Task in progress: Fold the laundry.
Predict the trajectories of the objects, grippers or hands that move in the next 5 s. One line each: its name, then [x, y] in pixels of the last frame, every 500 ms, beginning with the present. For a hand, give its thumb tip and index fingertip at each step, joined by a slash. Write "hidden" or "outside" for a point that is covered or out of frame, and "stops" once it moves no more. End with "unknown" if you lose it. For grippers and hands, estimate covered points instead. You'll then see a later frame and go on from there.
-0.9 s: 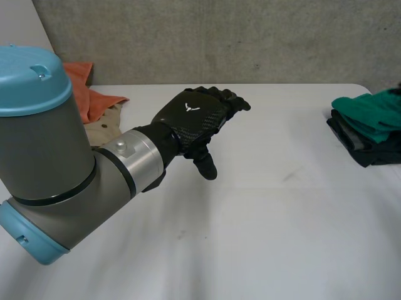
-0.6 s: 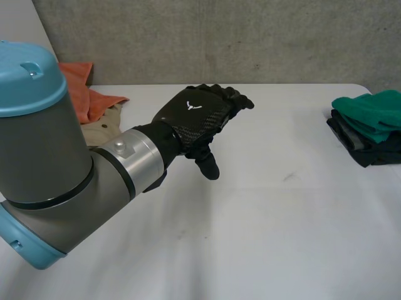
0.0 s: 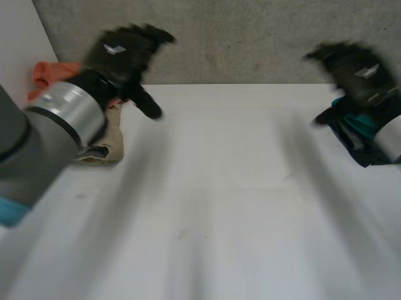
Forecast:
khaki shorts: [74, 136] [74, 136] [78, 134] [78, 78] [251, 172] [238, 188] [233, 203] [244, 202] [255, 201] [263, 204] [272, 174]
orange towel: [73, 91] [73, 91] [73, 91] [119, 92] [111, 96] stops
left robot hand: [157, 116]/[174, 40] [55, 141]/[65, 101] [66, 121]/[75, 98] outside [238, 75]/[254, 13] [192, 116]/[201, 45] [162, 135]/[174, 64] [152, 138]/[167, 72] [167, 151]/[183, 99] [196, 172]/[215, 139] [193, 153]/[212, 126]
right robot hand: [316, 122]/[305, 58] [278, 206]/[249, 151] [281, 212]/[253, 156] [297, 197]/[274, 142] [323, 183]/[310, 127] [303, 188]/[284, 127] [268, 214]/[245, 153] [301, 204]/[282, 163] [323, 194]/[311, 164] [303, 207]/[295, 173] [314, 153]/[306, 123]

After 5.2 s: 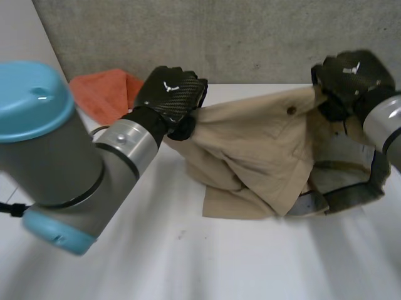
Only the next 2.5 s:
khaki shorts: [276, 153] [257, 182] [257, 182] [258, 182] [228, 132] [197, 81]
left robot hand: [183, 136]/[200, 107] [195, 180]/[211, 130] [145, 203]/[154, 152] [164, 208]/[167, 189] outside outside
right robot hand: [327, 114]/[317, 88] [293, 148]/[278, 99] [309, 213]/[284, 163] [289, 208]/[277, 179] outside outside

